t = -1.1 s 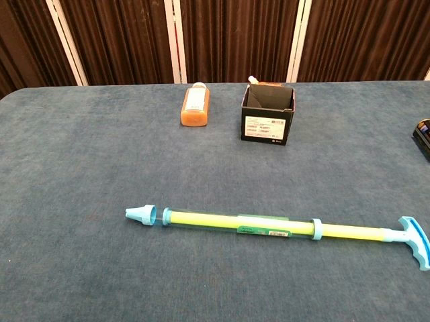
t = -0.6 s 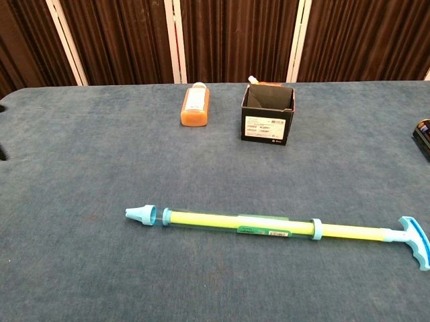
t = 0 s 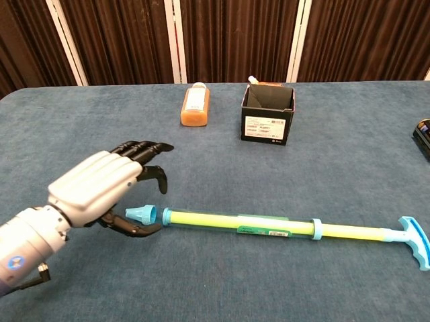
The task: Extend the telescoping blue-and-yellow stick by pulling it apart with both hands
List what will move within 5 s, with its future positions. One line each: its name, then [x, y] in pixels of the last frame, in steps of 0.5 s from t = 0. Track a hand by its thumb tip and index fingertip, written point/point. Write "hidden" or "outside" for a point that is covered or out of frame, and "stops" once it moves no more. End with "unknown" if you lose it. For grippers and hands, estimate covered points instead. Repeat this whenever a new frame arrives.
blue-and-yellow telescoping stick: [275, 226] [270, 215] [249, 194] [257, 203] [271, 213] [296, 209] [304, 201] [303, 194] [292, 182] [281, 166] [272, 154]
left robot hand: [161, 226]/[164, 193] [177, 233]/[164, 211] [179, 232]/[160, 213] [176, 242]/[156, 222] [184, 252]/[165, 231] [197, 255]/[177, 233] [189, 249]/[169, 227] [173, 241]/[153, 219] [146, 231]/[128, 209] [105, 223]/[87, 201] [81, 217]/[63, 196]
right robot hand: outside outside outside outside [398, 201]/[379, 160] [378, 201]/[359, 162] [399, 187]/[395, 161] [419, 176]/[428, 160] outside outside outside

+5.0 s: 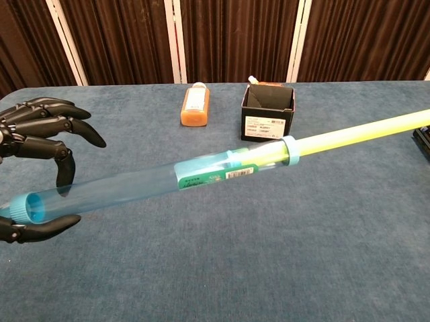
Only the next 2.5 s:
blue-and-yellow telescoping stick: [272, 154] [272, 143] [275, 142] [256, 169] [234, 205] [220, 222]
left robot hand: [81, 217]/[63, 196] [63, 213]/[46, 192] [64, 211]/[46, 192] [68, 219]/[48, 203] [52, 233]/[46, 200] [30, 227]/[59, 148]

